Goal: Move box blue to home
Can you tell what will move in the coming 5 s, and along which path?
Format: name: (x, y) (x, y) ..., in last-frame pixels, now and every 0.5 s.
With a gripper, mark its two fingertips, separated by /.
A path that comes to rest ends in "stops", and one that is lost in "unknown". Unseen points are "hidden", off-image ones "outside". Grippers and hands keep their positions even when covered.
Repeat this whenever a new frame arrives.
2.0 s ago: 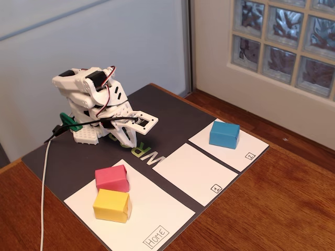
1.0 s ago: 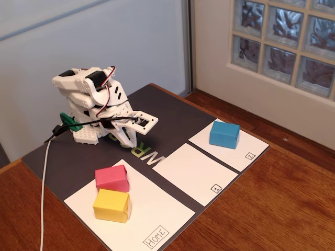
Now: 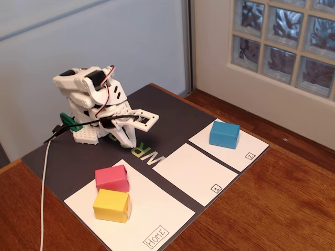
blue box: (225, 135) (225, 135) (225, 135) (225, 135) (225, 135) (225, 135) (226, 135) (228, 135) (224, 140) (217, 139) (199, 153)
gripper: (128, 147)/(128, 147) (145, 124)/(145, 124) (183, 112)/(183, 112) (215, 120)/(215, 120) (218, 113)/(216, 130) (222, 114)/(219, 131) (226, 128)/(222, 144) (235, 137)/(232, 148) (232, 141)/(230, 151) (226, 141)/(224, 152) (208, 156)/(202, 168)

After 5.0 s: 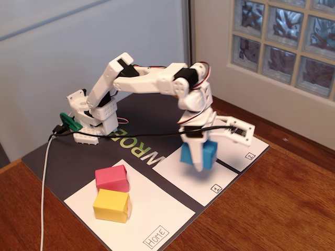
blue box: (199, 153) (166, 177) (149, 204) (150, 204) (158, 198) (156, 200) stops
gripper: (208, 156)/(202, 168) (178, 178)/(168, 190) (161, 204)/(148, 217) (159, 206)/(145, 217) (168, 199)/(156, 210) (166, 202)/(154, 214) (166, 202)/(152, 216) (166, 202)/(147, 221) (169, 195)/(150, 213) (159, 173)/(142, 187) (150, 146)/(149, 147)

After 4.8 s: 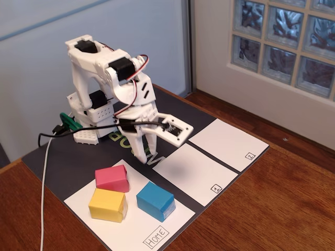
gripper: (153, 156)/(146, 162) (145, 134)/(145, 134) (131, 127)/(131, 127) (123, 133)/(123, 133) (127, 139)/(127, 139) (128, 148)/(128, 148) stops

